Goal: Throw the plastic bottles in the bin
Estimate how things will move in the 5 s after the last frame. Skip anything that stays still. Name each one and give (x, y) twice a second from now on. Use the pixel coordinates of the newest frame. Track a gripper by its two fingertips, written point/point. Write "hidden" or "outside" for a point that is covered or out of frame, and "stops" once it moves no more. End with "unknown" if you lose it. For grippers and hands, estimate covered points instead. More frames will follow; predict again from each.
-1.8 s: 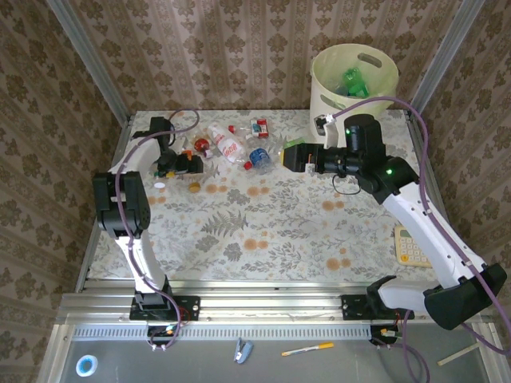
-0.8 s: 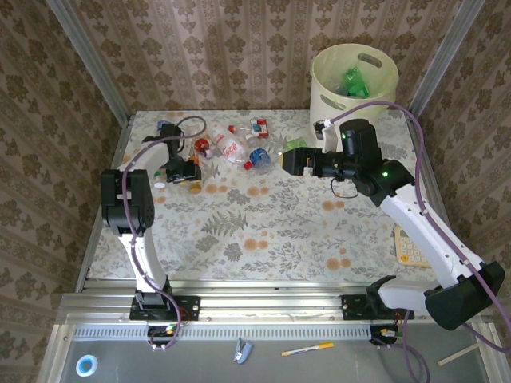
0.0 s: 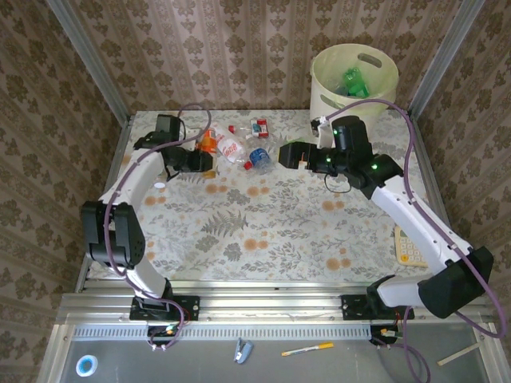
orange-label plastic bottle: (208, 150) (240, 145) (259, 152) (277, 158) (281, 157) (283, 159) (290, 161) (310, 168) (345, 187) (356, 184) (359, 109)
robot's left gripper: (203, 165)/(211, 165) (233, 160)/(240, 162) (260, 168)/(265, 170) (266, 170)/(271, 173) (271, 168)/(276, 171) (270, 166)/(280, 172) (264, 152)/(280, 160) (249, 140)/(266, 147) (241, 142)/(259, 147) (236, 144)/(255, 149) (227, 146)/(247, 150)
robot's right gripper: (279, 154)/(302, 157) (272, 143)/(293, 148) (268, 145)/(289, 151) (265, 144)/(286, 150) (266, 142)/(281, 149) (267, 143)/(278, 149) (272, 147)/(283, 153) (301, 151)/(312, 160) (344, 172)/(352, 185) (354, 183)/(360, 197) (380, 42)/(383, 66)

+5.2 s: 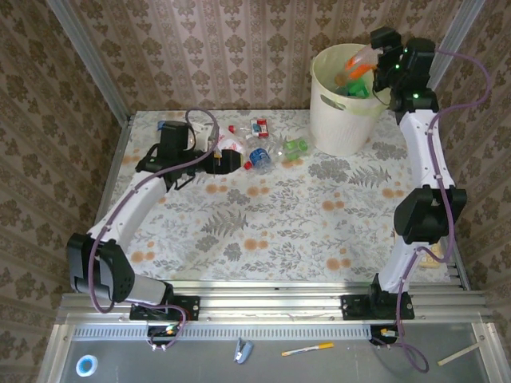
clear bottle with white cap: hidden hidden hidden (159, 163) (159, 163) (159, 163) (161, 163) (173, 158) (191, 147) (229, 146) (268, 144)
robot's left gripper: (221, 158)/(241, 159) (189, 165)/(212, 159) (147, 172)/(172, 163) (146, 180)/(167, 175) (149, 180)/(167, 177) (155, 179)/(164, 177) (159, 178)/(165, 177) (170, 175)/(176, 174) (184, 162)/(190, 162) (219, 154)/(224, 156) (267, 162)/(271, 165)
robot's right gripper: (374, 35)/(375, 65) (367, 59)/(370, 88) (336, 85)/(345, 110) (324, 110)/(336, 133) (323, 112)/(335, 134) (322, 115)/(334, 137) (322, 117)/(334, 138) (322, 118)/(334, 140) (321, 119)/(334, 141) (321, 121)/(333, 143) (302, 132)/(318, 150)

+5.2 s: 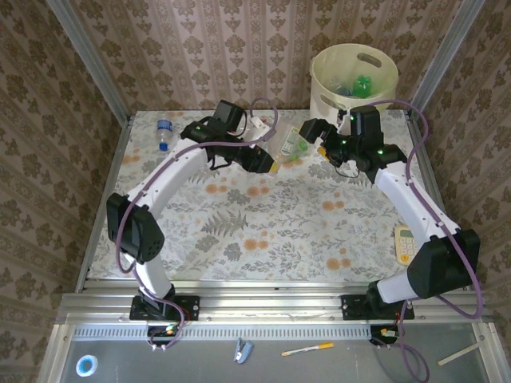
clear bottle with white cap: (283, 144) (289, 148) (294, 151) (294, 152) (300, 162) (317, 180) (336, 203) (340, 207) (340, 139) (339, 88) (339, 88)
robot's left gripper: (270, 164)/(274, 167) (274, 166)/(278, 168) (279, 171)/(283, 173) (279, 171)/(283, 173) (279, 154)/(295, 166) (273, 136)/(289, 148) (264, 129)/(282, 139) (251, 132)/(270, 140) (230, 133)/(251, 137) (206, 158)/(228, 154) (193, 159)/(215, 150)
robot's right gripper: (300, 132)/(317, 149) (296, 133)/(314, 149) (287, 133)/(304, 146) (291, 139)/(303, 147) (298, 145)/(308, 155) (322, 159)/(331, 171) (342, 187)/(349, 201) (348, 196)/(353, 210) (381, 40)/(379, 68) (379, 71)/(380, 101) (376, 85)/(380, 113)

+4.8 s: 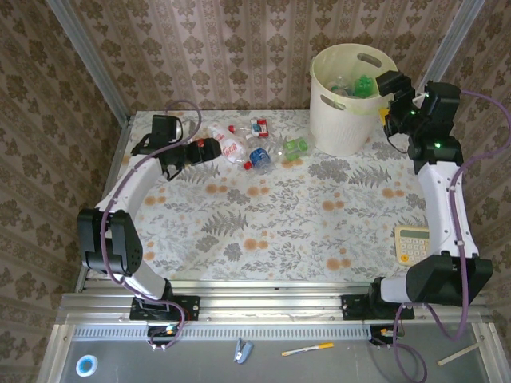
red-label bottle with purple cap: (200, 141) (200, 141) (200, 141) (200, 141) (200, 141) (199, 141) (199, 142) (198, 140) (197, 138) (218, 134) (245, 131)
robot's left gripper: (195, 158)/(218, 151) (191, 160)/(214, 151) (188, 161)/(211, 151) (189, 157)/(210, 147) (193, 155)/(211, 146) (199, 157)/(212, 151) (200, 160)/(206, 158) (196, 163)/(200, 162) (196, 158)/(200, 157) (212, 150)/(216, 150) (240, 150)/(244, 151)
robot's right gripper: (378, 79)/(382, 109) (369, 91)/(376, 117) (358, 99)/(369, 124) (353, 106)/(364, 130) (351, 110)/(363, 133) (351, 110)/(363, 133) (350, 112)/(362, 135) (350, 113)/(362, 136) (349, 114)/(360, 137) (346, 117)/(358, 140) (341, 121)/(353, 143)

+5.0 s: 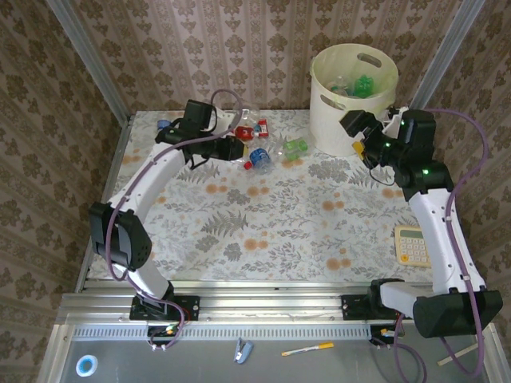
red-label bottle with purple cap: (245, 131) (265, 138) (286, 145) (299, 152) (302, 157) (305, 163) (320, 181) (332, 206) (338, 218) (346, 146) (349, 51)
robot's left gripper: (240, 150)/(243, 151) (273, 161)/(276, 163) (285, 169)/(287, 171) (289, 171)/(291, 173) (288, 174)/(290, 175) (279, 164)/(293, 176) (255, 132)/(273, 141) (244, 126)/(263, 133) (234, 128)/(254, 134) (213, 132)/(235, 134) (183, 149)/(207, 145)
robot's right gripper: (341, 121)/(353, 143) (323, 125)/(337, 146) (307, 127)/(323, 145) (297, 126)/(314, 142) (297, 132)/(311, 145) (300, 138)/(312, 150) (320, 160)/(331, 174) (335, 185)/(343, 201) (343, 209)/(348, 227) (367, 95)/(367, 116) (374, 57)/(376, 88)

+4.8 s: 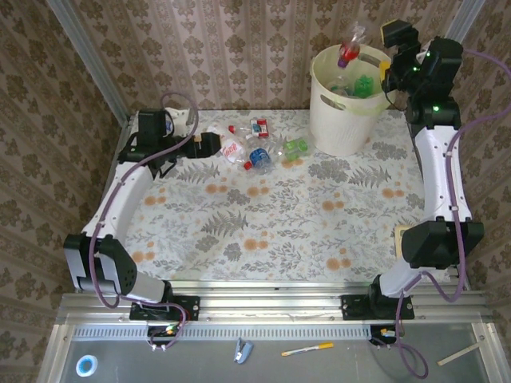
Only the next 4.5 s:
red-label bottle with purple cap: (351, 45) (346, 59) (343, 68) stops
small bottle with blue cap: hidden hidden (164, 132) (164, 132) (164, 132) (164, 132) (165, 132) (165, 133) (169, 133) (180, 129)
robot's left gripper: (197, 142)/(219, 141) (153, 158)/(179, 149) (140, 160)/(167, 151) (144, 157)/(166, 151) (150, 151)/(167, 146) (150, 147)/(165, 143) (155, 148)/(169, 144) (161, 149)/(168, 147) (167, 152)/(171, 151) (179, 147)/(184, 147)
robot's right gripper: (386, 28)/(383, 62) (369, 85)/(374, 114) (362, 102)/(370, 129) (351, 111)/(360, 136) (329, 122)/(341, 145) (315, 121)/(329, 143) (311, 119)/(326, 141) (312, 116)/(326, 138) (312, 121)/(326, 143) (313, 128)/(328, 150)

